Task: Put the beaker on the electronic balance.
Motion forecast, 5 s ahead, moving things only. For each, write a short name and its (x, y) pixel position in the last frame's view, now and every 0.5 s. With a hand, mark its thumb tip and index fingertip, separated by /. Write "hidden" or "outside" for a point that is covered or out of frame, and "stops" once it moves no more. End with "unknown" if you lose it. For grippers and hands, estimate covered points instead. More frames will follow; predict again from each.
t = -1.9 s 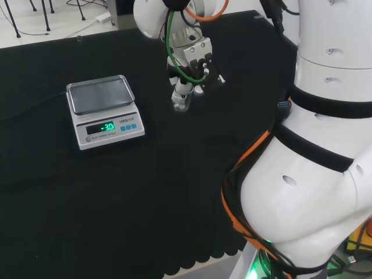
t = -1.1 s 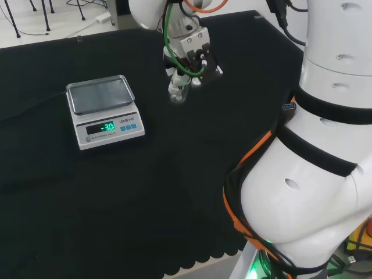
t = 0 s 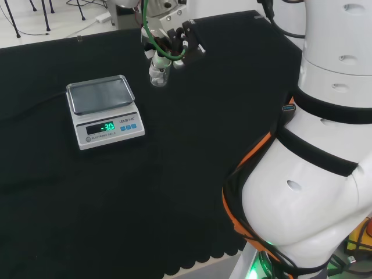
clear glass beaker: (159, 72) (144, 71) (135, 70) (126, 69) (113, 73) (108, 79) (107, 83) (111, 85) (114, 86) stops
five-fingered robot hand: (155, 76)/(152, 59) (141, 75)/(134, 58) (132, 74)/(124, 58) (123, 74)/(115, 57) (110, 78)/(103, 61) (105, 83)/(98, 68) (104, 87)/(97, 73) (108, 89)/(101, 74) (107, 90)/(101, 76) (103, 89)/(98, 77) (103, 88)/(99, 77)

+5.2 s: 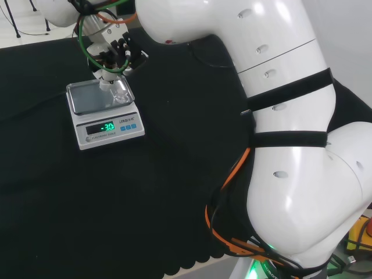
clear glass beaker: (117, 88) (116, 85) (115, 82) (111, 81) (107, 84) stops
five-fingered robot hand: (105, 87)/(100, 77) (104, 86)/(100, 75) (103, 85)/(100, 74) (100, 85)/(97, 74) (95, 87)/(93, 76) (96, 88)/(94, 77) (97, 89)/(94, 78) (98, 88)/(93, 76) (100, 85)/(94, 70) (102, 81)/(95, 64) (108, 70)/(100, 47)

